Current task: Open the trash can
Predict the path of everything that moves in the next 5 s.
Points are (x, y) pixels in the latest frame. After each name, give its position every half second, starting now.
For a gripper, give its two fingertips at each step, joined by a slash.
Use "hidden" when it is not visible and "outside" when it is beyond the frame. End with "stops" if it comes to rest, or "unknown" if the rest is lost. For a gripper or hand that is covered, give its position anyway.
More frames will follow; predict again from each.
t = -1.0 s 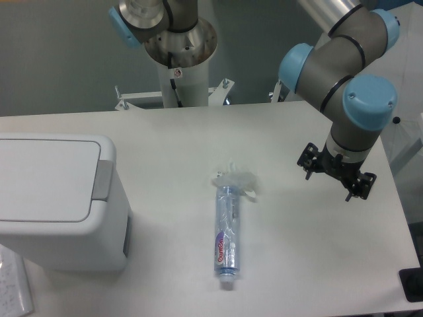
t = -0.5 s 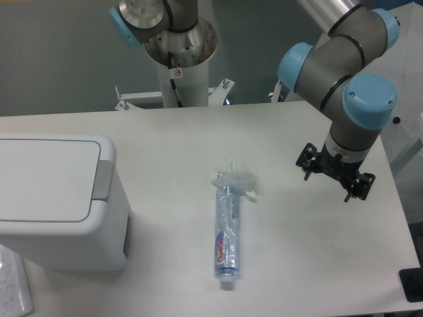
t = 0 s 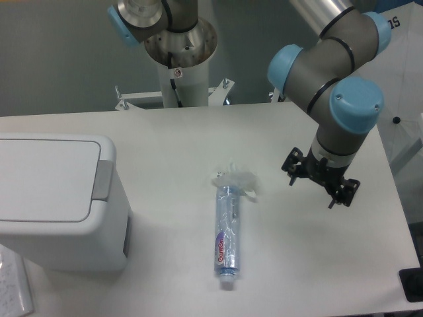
gripper: (331, 205)/(294, 184) (303, 218)/(261, 205) (257, 222)/(214, 215) (199, 213)/(153, 200) (161, 201)/(112, 185) (152, 200)/(103, 184) (152, 201)/(104, 185) (154, 203)/(106, 188) (154, 204)/(106, 189) (158, 207)/(108, 189) (222, 213)/(176, 195)

